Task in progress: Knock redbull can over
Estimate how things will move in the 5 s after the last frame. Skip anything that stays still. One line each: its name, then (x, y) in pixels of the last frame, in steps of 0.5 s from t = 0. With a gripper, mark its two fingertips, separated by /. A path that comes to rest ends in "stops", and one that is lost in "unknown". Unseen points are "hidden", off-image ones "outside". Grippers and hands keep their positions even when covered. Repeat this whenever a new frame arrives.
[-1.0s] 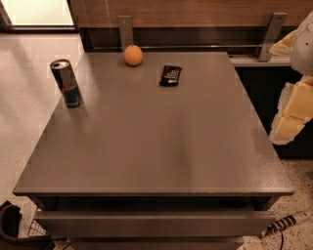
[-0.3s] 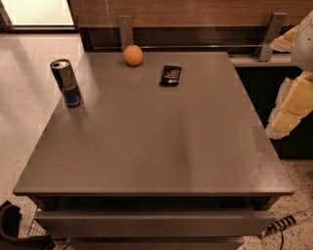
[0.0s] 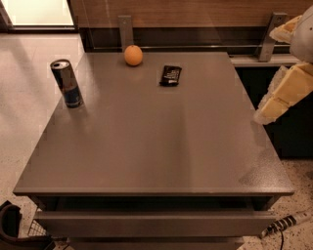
robot gripper with yellow fingers: (258, 119)/(270, 34) (224, 98)/(249, 19) (188, 87)/(217, 16) (166, 88)/(196, 20) (160, 89)/(190, 21) (124, 93)/(156, 35) (98, 98)/(132, 45) (79, 103)/(113, 54) (59, 108)/(94, 62) (50, 110)/(87, 66) (45, 107)/(78, 71)

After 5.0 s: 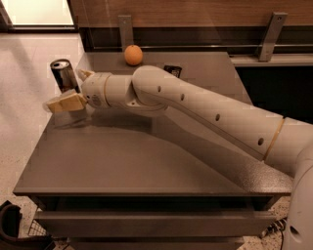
blue and silver Red Bull can: (67, 83) (60, 87) (56, 90) (55, 91) (48, 81) (48, 71) (70, 68) (75, 74) (75, 89) (73, 101) (74, 106)
robot gripper with yellow fingers: (45, 107)/(78, 71) (48, 98)/(61, 79) (49, 96)/(57, 82) (48, 95)/(56, 82) (41, 87)/(49, 73) (41, 79)/(50, 64) (63, 76)/(70, 61) (69, 82)/(75, 67) (70, 97)/(74, 82) (68, 108)/(73, 92) (68, 113)/(73, 97)

